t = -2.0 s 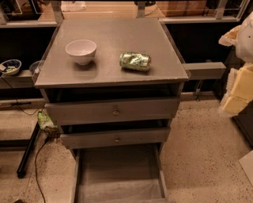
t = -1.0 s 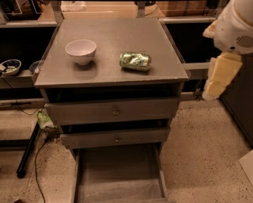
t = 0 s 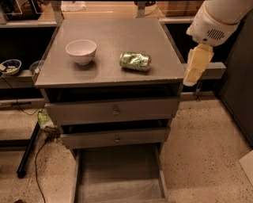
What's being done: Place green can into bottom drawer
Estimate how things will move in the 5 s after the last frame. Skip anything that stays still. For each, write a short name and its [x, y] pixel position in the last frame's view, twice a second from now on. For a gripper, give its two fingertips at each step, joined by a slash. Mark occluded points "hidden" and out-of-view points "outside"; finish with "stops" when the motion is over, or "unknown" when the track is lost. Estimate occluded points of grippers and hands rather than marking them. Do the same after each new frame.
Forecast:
robot gripper: [189, 84]/[188, 33] [177, 75]/[175, 28] [167, 73]/[166, 31] [160, 71]/[160, 32] [154, 65]/[155, 26] [144, 64]/[144, 28] [136, 66]/[135, 31] [138, 66]/[137, 32] [140, 71]/[141, 37] [139, 71]/[140, 38] [137, 71]/[138, 40]

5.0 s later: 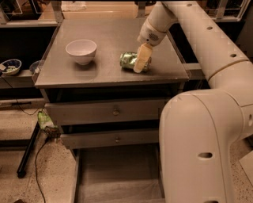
green can: [135, 62] [135, 62] [135, 62] [135, 62] [135, 62] [135, 61] [134, 61] [134, 59] [134, 56] [134, 52] [137, 49]
robot gripper: [137, 71]/[138, 40] [135, 72]/[136, 41] [133, 73]/[134, 43] [133, 73]/[134, 45] [132, 73]/[133, 48] [131, 69]/[131, 52] [131, 68]/[131, 54] [131, 67]/[131, 53] [130, 63]/[130, 49] [131, 60]/[130, 45] [134, 57]/[133, 41]

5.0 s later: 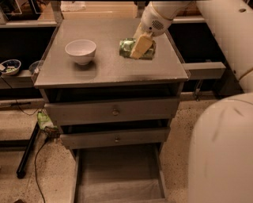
green can: [137, 49] [139, 54] [142, 54] [146, 61] [144, 94] [142, 99] [136, 109] [136, 112] [134, 120] [133, 127] [130, 135]
robot gripper: [134, 57]/[133, 41] [135, 63]/[134, 45] [138, 63]/[136, 45] [141, 71]/[140, 51] [138, 105]/[138, 83] [136, 109]/[137, 88] [131, 119]/[132, 100] [131, 121]/[132, 102] [129, 129]/[130, 111] [128, 135]/[129, 118] [125, 144]/[126, 127]

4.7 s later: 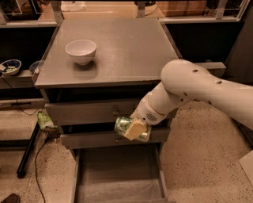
green can: [133, 129] [128, 138] [127, 144] [128, 147] [128, 152] [128, 153] [128, 157] [128, 161] [127, 165] stops
robot gripper: [127, 138]/[129, 121] [124, 147]/[124, 130] [123, 152]/[123, 136] [124, 155]/[124, 139] [124, 160]/[125, 144] [124, 160]/[125, 146] [123, 163]/[125, 149] [123, 167]/[125, 153] [123, 171]/[125, 158] [121, 171]/[125, 159] [121, 169]/[124, 158]

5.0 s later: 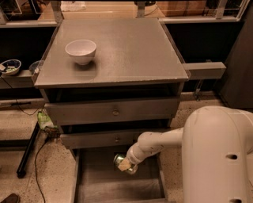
green can: [126, 164] [127, 168] [129, 174] [131, 179] [131, 179] [130, 178] [130, 177] [130, 178] [130, 181] [129, 184] [129, 184]
robot gripper: [121, 169]/[124, 158] [122, 173]/[126, 162] [124, 178]/[128, 168] [126, 183]/[130, 173] [125, 183]/[130, 173] [124, 181]/[129, 172] [124, 180]/[129, 171] [124, 181]/[129, 172] [124, 183]/[129, 175] [123, 185]/[130, 177] [123, 186]/[130, 177]

